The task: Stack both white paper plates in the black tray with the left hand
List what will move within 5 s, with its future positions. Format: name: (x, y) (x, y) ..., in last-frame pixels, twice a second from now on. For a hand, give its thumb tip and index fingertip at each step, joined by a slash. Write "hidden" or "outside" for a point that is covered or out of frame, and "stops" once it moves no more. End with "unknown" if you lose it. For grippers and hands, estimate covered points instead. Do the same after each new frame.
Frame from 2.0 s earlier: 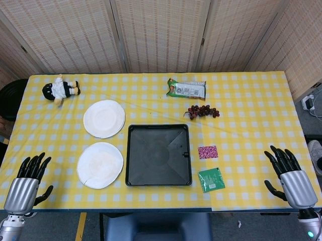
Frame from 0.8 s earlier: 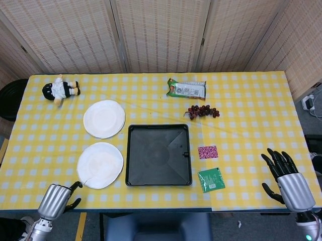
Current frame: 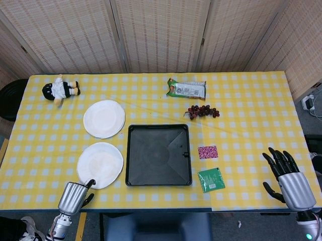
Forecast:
white paper plate: (100, 165) (100, 165) (100, 164) (99, 163) (98, 161) (92, 159) (91, 157) (102, 150) (126, 150) (143, 153) (150, 156)
left robot hand: (93, 194)/(95, 183) (97, 191)/(99, 180) (98, 186)/(99, 179) (95, 180)/(97, 178) (93, 177)/(94, 175) (85, 168)/(86, 166) (85, 162)/(86, 159) (97, 157)/(97, 154) (120, 155)/(121, 152) (140, 157)/(142, 153) (146, 165)/(149, 161)
right robot hand: (264, 183)/(263, 154) (265, 182)/(264, 153) (266, 181)/(265, 152) (265, 181)/(265, 151) (264, 181)/(264, 152) (264, 182)/(263, 153) (263, 183)/(261, 154) (263, 184)/(261, 155) (266, 185)/(265, 155) (270, 185)/(271, 155) (272, 185)/(273, 155)

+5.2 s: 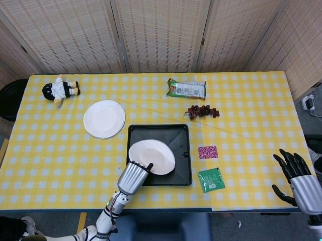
white paper plate: (152, 157) (153, 154) (156, 149) stops
left robot hand: (149, 168)/(152, 165) (146, 168)/(151, 161) (139, 168)/(147, 154) (116, 161)/(120, 145) (92, 149)/(95, 134) (91, 144)/(94, 130) (96, 141)/(99, 129) (98, 137)/(100, 127) (99, 133)/(100, 126) (99, 131)/(100, 126) (101, 129)/(102, 125)
right robot hand: (273, 185)/(274, 155) (273, 185)/(274, 155) (272, 186)/(274, 155) (270, 187)/(269, 157) (267, 187)/(266, 157) (265, 184)/(265, 155) (266, 182)/(266, 152) (267, 180)/(267, 150) (269, 180)/(269, 150) (270, 179)/(271, 149) (271, 178)/(272, 149)

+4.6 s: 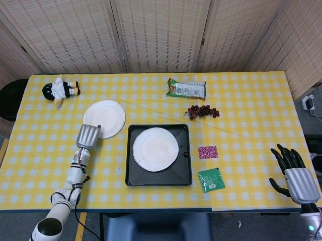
white paper plate: (104, 119) (106, 118) (107, 118) (109, 118) (110, 118) (118, 123) (131, 133) (146, 142) (154, 146) stops
left robot hand: (99, 130)/(100, 126) (101, 129)/(103, 125) (105, 129)/(106, 125) (106, 127)/(107, 124) (103, 124)/(103, 120) (108, 134)/(108, 130) (120, 146)/(121, 143) (135, 156)/(137, 153) (144, 159)/(147, 155) (146, 158)/(149, 153) (146, 161)/(152, 149)
right robot hand: (271, 179)/(272, 149) (271, 178)/(272, 149) (272, 178)/(273, 149) (271, 179)/(272, 149) (268, 181)/(268, 151) (265, 183)/(264, 153) (263, 186)/(262, 156) (266, 188)/(265, 159) (270, 189)/(271, 159) (275, 188)/(277, 158) (275, 188)/(277, 158)

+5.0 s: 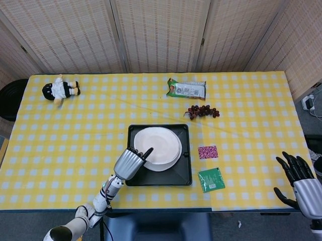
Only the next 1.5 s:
left robot hand: (146, 161)/(152, 149) (151, 172)/(160, 157) (140, 174)/(151, 158) (90, 161)/(95, 138)
right robot hand: (275, 188)/(277, 158) (274, 189)/(275, 158) (271, 190)/(272, 160) (268, 190)/(268, 160)

